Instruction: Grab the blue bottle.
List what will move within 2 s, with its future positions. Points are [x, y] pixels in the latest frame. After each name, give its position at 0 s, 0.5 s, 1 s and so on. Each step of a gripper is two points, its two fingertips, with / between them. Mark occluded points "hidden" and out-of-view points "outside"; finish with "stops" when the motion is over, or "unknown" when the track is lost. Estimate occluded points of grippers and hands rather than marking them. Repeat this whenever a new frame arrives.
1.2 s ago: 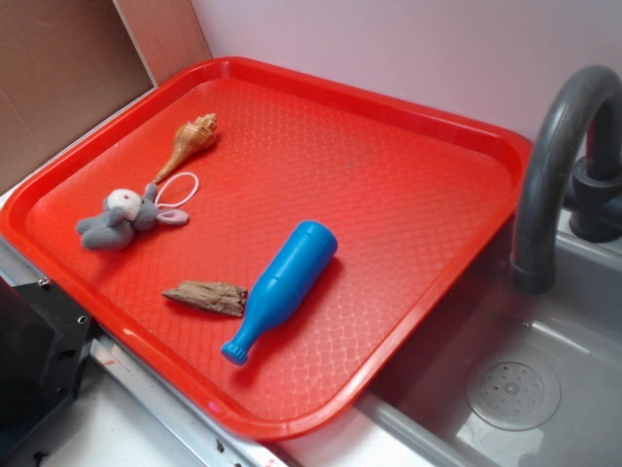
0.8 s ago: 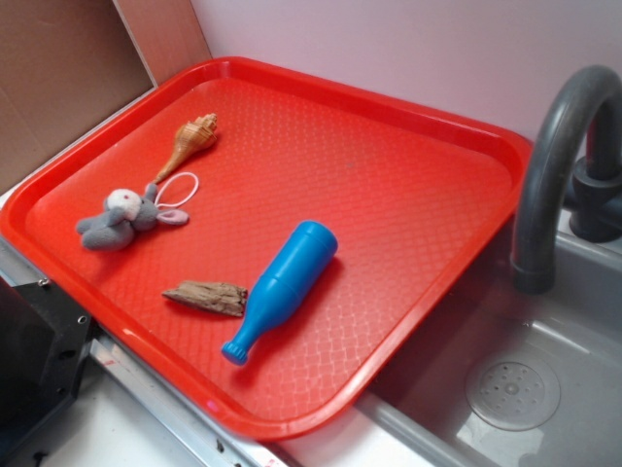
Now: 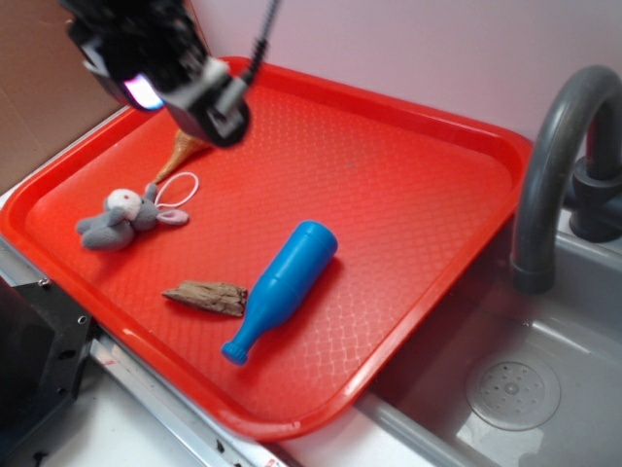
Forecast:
blue plastic bottle: [285, 286] [283, 286] [277, 283] [271, 281] [264, 278]
robot's right gripper: [159, 103]/[218, 126] [217, 188]/[285, 209] [271, 250]/[340, 274] [281, 287]/[344, 311] [274, 277]/[324, 298]

